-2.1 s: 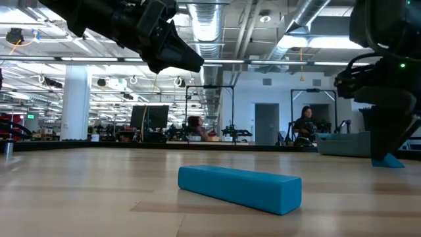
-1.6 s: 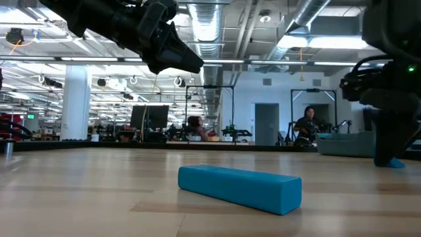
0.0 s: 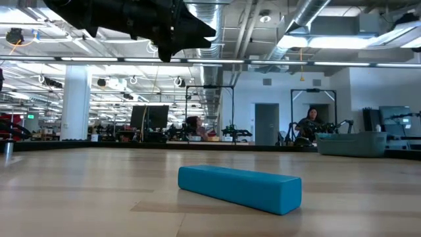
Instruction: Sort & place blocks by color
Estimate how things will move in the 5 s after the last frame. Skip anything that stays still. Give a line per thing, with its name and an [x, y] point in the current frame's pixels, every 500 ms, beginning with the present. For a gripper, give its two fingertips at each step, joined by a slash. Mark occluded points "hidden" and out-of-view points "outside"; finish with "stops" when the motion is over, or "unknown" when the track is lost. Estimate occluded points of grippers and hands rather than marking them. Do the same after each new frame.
long blue block: [241, 188] [241, 188] [241, 188] [241, 188] [241, 188] [241, 188] [249, 178] hidden hidden hidden hidden
robot's left gripper: [211, 43]/[215, 34] [211, 42]/[215, 32] [210, 44]/[212, 33] [199, 49]/[202, 39] [212, 3]/outside outside outside outside outside outside outside
robot's right gripper: outside outside outside [393, 50]/[375, 79] [224, 131]/[242, 149] [234, 210]/[258, 206] [283, 222]/[288, 218] [420, 153]/[406, 154] outside outside outside

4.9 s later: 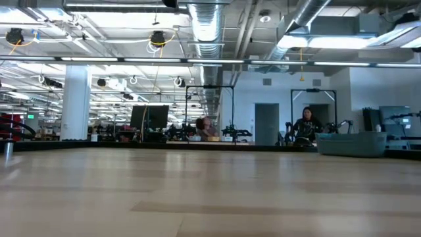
robot's left gripper: outside [217, 24]/[221, 12] [221, 14]/outside [219, 10]/outside outside [199, 47]/[204, 41] [206, 34]/[209, 29] [209, 11]/[212, 6] outside [189, 19]/[189, 19] [145, 37]/[145, 37]
robot's right gripper: outside outside outside outside [403, 12]/[394, 22] [339, 43]/[343, 44] [368, 59]/[365, 60] [375, 13]/[375, 13] [245, 76]/[245, 76] [263, 2]/[262, 2] [325, 19]/[325, 19]

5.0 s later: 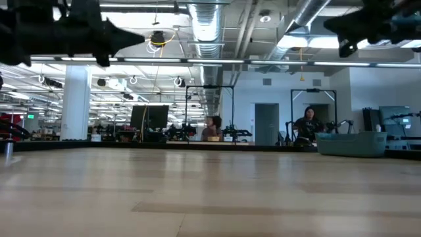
robot's left gripper: [145, 37]/[145, 37] [138, 47]/[138, 47] [138, 50]/[138, 50] [137, 70]/[137, 70] [130, 58]/[130, 58] [113, 57]/[113, 57] [110, 48]/[110, 48] [106, 36]/[106, 36] [106, 42]/[106, 42] [110, 53]/[110, 53] [110, 54]/[110, 54]
robot's right gripper: [325, 19]/[325, 19] [343, 39]/[343, 39] [340, 43]/[340, 44] [333, 59]/[332, 60] [326, 78]/[326, 79] [325, 85]/[325, 86] [326, 78]/[325, 79] [328, 83]/[327, 84] [324, 61]/[323, 62] [324, 60]/[323, 61] [326, 74]/[325, 75]

